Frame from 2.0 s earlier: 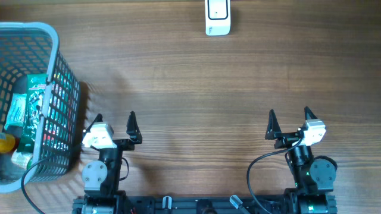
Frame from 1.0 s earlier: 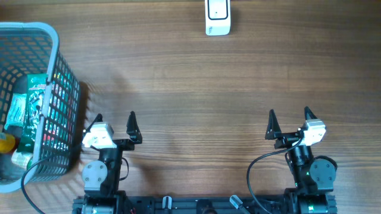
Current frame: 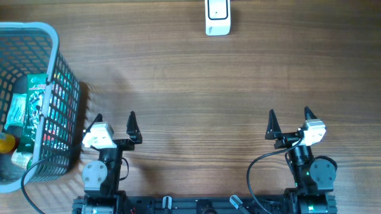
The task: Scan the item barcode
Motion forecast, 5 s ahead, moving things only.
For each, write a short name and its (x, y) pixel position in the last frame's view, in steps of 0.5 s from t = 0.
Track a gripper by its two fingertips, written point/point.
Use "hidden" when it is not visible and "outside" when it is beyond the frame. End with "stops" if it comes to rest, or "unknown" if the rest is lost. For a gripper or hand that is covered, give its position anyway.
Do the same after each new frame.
robot's left gripper: (101, 114)/(132, 112) (101, 114)/(132, 112) (109, 115)/(139, 116) (106, 118)/(136, 119) (108, 115)/(138, 115) (113, 110)/(143, 105) (63, 91)/(98, 72) outside outside outside outside

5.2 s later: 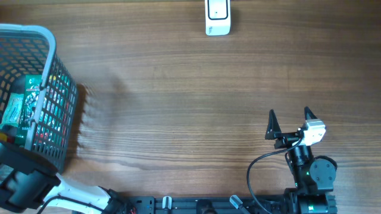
red sauce bottle with yellow label: (4, 140) (4, 140) (4, 140) (4, 138) (7, 132) (6, 130) (5, 127) (4, 124) (3, 111) (27, 66) (130, 57)
robot's left gripper: outside outside outside outside outside outside outside outside outside outside (123, 50)/(137, 43)

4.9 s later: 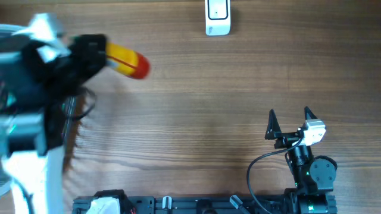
red sauce bottle with yellow label: (115, 56) (189, 58) (219, 59) (219, 64) (222, 83) (224, 100) (228, 110) (230, 118) stops
robot's left gripper: (98, 48)/(111, 39) (177, 61)/(191, 59) (190, 55)/(217, 51) (207, 51)/(233, 55) (206, 68)/(220, 71) (218, 109)/(232, 116) (215, 116)/(240, 130) (213, 99)/(241, 114) (179, 78)/(213, 91) (101, 63)/(144, 59) (38, 66)/(78, 42)

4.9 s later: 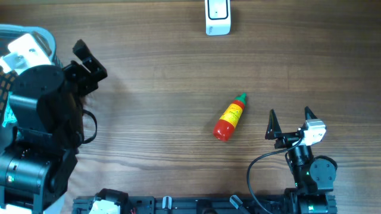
robot's left gripper: (42, 65)/(83, 43) outside/(14, 59) (18, 124)/(26, 90) (30, 124)/(41, 94) (37, 120)/(49, 92) (28, 160)/(35, 131) (3, 176)/(11, 151) (11, 173)/(22, 151) (22, 178)/(34, 151) (25, 174)/(34, 153) outside

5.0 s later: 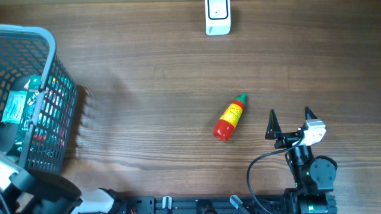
dark green glossy pouch: (32, 115) (31, 119) (31, 121) (30, 121) (21, 110) (16, 103) (18, 105) (22, 108) (26, 112) stops
light teal wipes packet: (14, 108) (13, 111) (13, 112) (13, 112) (13, 115) (13, 116) (13, 116) hidden hidden hidden (12, 115)
robot's left gripper: outside outside (14, 185)/(19, 157) (17, 178)/(20, 163) outside outside outside (8, 154)/(17, 135) (4, 165)/(21, 139) outside/(15, 125) outside

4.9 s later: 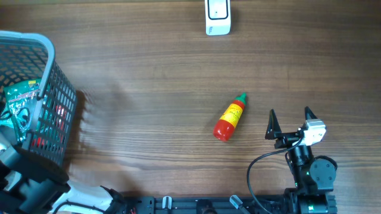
small jar with green lid: hidden (7, 149) hidden hidden hidden hidden (110, 45) (148, 66) (185, 86) (194, 92) (194, 96)
dark green glossy pouch: (27, 113) (27, 113) (24, 111) (22, 109) (17, 105) (18, 122) (18, 139) (20, 146) stops
robot's left gripper: outside outside (5, 173)/(14, 143) (8, 174)/(15, 153) outside outside (46, 47)/(66, 33) (160, 72)/(181, 68) (178, 89)/(197, 88) (185, 93)/(204, 92) (184, 96)/(204, 96)

